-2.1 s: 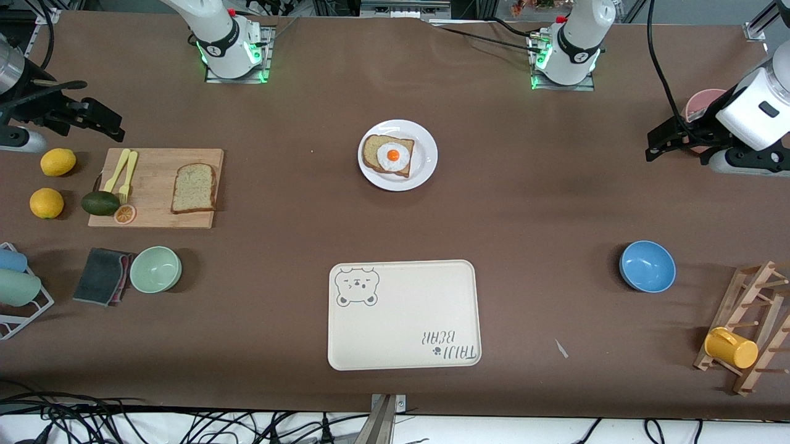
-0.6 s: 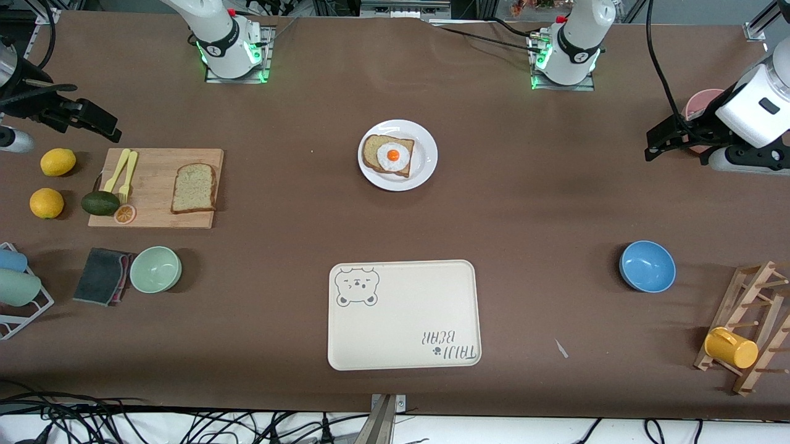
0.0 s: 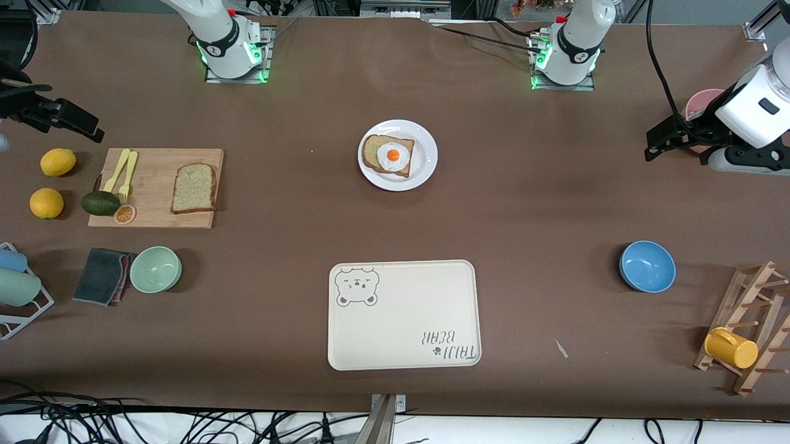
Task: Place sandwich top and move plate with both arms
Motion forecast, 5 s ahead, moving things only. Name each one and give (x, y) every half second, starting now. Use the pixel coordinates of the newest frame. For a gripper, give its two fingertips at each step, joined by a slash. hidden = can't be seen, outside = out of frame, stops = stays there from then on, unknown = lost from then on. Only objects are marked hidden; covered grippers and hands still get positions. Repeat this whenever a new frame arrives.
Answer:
robot's right gripper: (51, 129)/(99, 138) (52, 130)/(100, 139) (81, 155)/(126, 164) (150, 189)/(187, 194) (180, 196)/(213, 203) (202, 198)/(230, 204) (203, 196)/(228, 203) (202, 197)/(225, 203) (203, 198)/(216, 201) (205, 199)/(210, 200) (192, 199)/(197, 200)

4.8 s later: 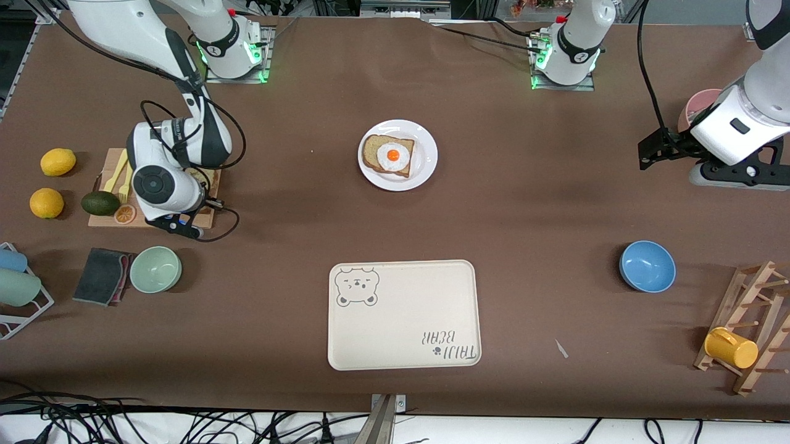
plain bread slice: (190, 187) (174, 190) hidden hidden hidden (393, 154) (391, 152) (390, 152) (389, 152) hidden hidden
robot's left gripper: (643, 164)/(694, 168) (642, 164)/(694, 168) (637, 164)/(689, 167) (634, 163)/(686, 167) (636, 162)/(689, 166) (632, 161)/(686, 165) (637, 163)/(690, 166) (635, 161)/(688, 164) (646, 162)/(698, 165) (647, 163)/(700, 164) (658, 165)/(711, 165)
robot's right gripper: (202, 200)/(207, 201) (188, 202)/(193, 203) (261, 199)/(266, 200) (331, 182)/(336, 183) (398, 168)/(402, 169) (400, 167)/(404, 168) (404, 154)/(408, 155) (400, 154)/(404, 156) (399, 156)/(405, 158) (390, 158)/(412, 167) (364, 172)/(394, 186)

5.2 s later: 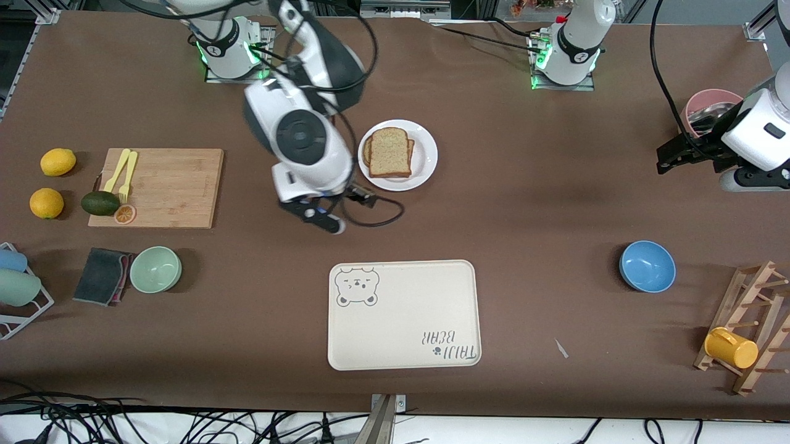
robot's left gripper: (660, 168)/(712, 167) (655, 168)/(707, 168) (640, 165)/(692, 167) (640, 161)/(691, 163) (640, 161)/(692, 163) (645, 162)/(698, 164) (640, 166)/(693, 168) (634, 170)/(686, 173) stops
robot's right gripper: (327, 184)/(361, 201) (247, 201)/(287, 216) (207, 207)/(248, 221) (137, 204)/(178, 218) (90, 172)/(129, 182) (65, 160)/(108, 172) (57, 156)/(104, 167) (49, 155)/(92, 165) (50, 159)/(94, 168) stops

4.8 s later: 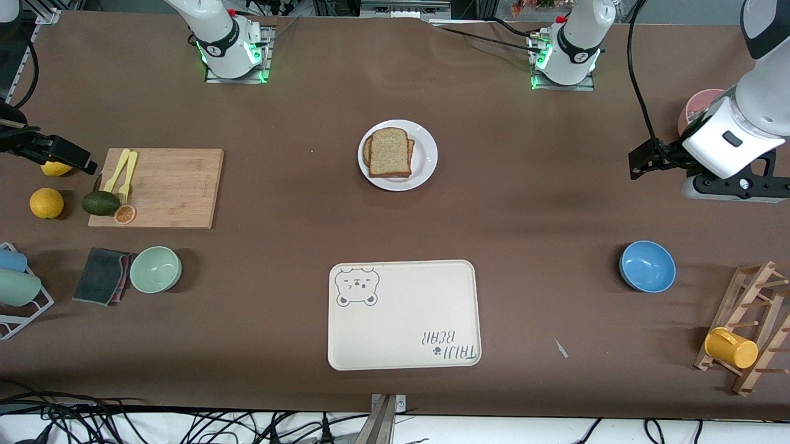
robot's left gripper: (634, 174)/(685, 177) (629, 176)/(680, 177) (615, 176)/(665, 179) (620, 178)/(671, 180) (635, 190)/(683, 184) (634, 198)/(678, 186) (592, 196)/(627, 186) (573, 198)/(603, 190) (522, 183)/(548, 181) (497, 164)/(516, 171) (459, 156)/(477, 164)

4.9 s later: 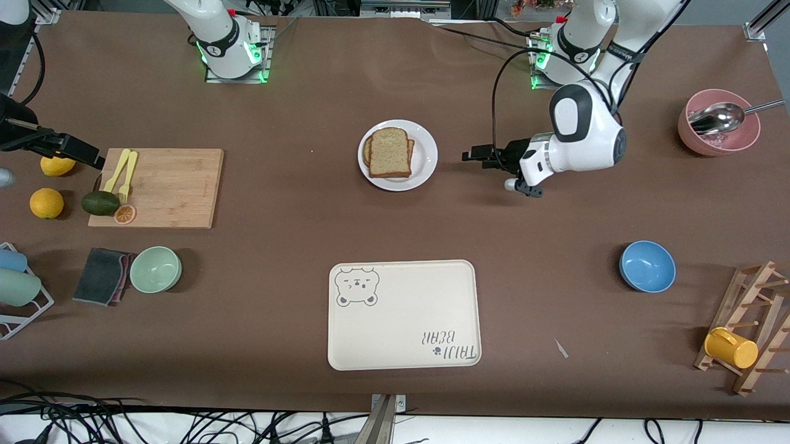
plain bread slice: (389, 152) (389, 152) (389, 152) (389, 152) (389, 152) (389, 152) (388, 153) (387, 155) (390, 171) (393, 202) (399, 240)
white round plate: (397, 155) (397, 155) (397, 155) (397, 155) (397, 155) (397, 155) (397, 156) (396, 157) (398, 173) (400, 201) (405, 237)
darker toast slice: (388, 155) (388, 155) (388, 155) (388, 155) (388, 155) (388, 155) (387, 156) (386, 157) (388, 173) (390, 202) (394, 239)
robot's left gripper: (463, 157)/(481, 164) (448, 154)/(465, 161) (431, 150)/(447, 156) (431, 151)/(447, 158) (423, 150)/(437, 156) (418, 149)/(428, 154) (422, 152)/(425, 154) (423, 152)/(424, 153) (426, 165)/(427, 166) (429, 192)/(429, 193) (435, 223)/(436, 223)

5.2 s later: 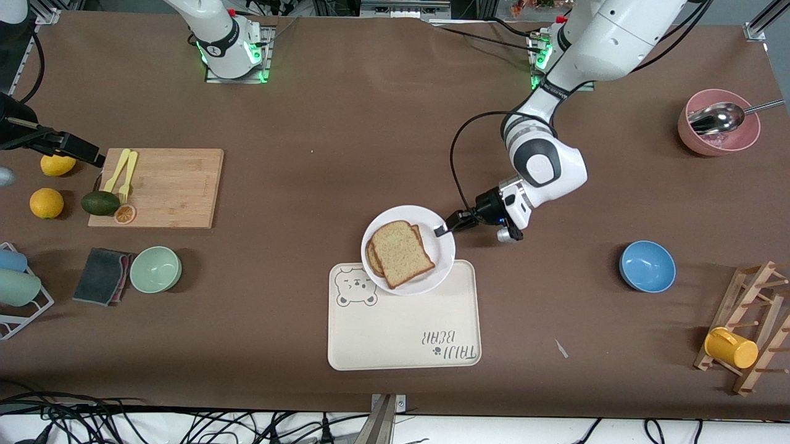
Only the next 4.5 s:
plain bread slice: (401, 254) (402, 276) (403, 297) (404, 319) stops
white round plate: (407, 250) (407, 271) (407, 291) (407, 312) stops
darker toast slice: (396, 252) (397, 272) (397, 293) (397, 314) stops
robot's left gripper: (436, 233)/(436, 233) (437, 264)/(437, 264) (433, 288)/(434, 288) (431, 290)/(435, 289) (433, 289)/(447, 287) (438, 256)/(453, 256) (463, 219)/(484, 225) (489, 203)/(511, 212) (546, 187)/(569, 200) (621, 191)/(655, 196)
robot's right gripper: (56, 152)/(101, 162) (55, 152)/(100, 162) (54, 152)/(99, 162) (54, 153)/(98, 163) (53, 156)/(98, 167) (53, 161)/(99, 168) (57, 163)/(104, 167) (57, 163)/(104, 167) (50, 162)/(97, 167) (42, 162)/(90, 167)

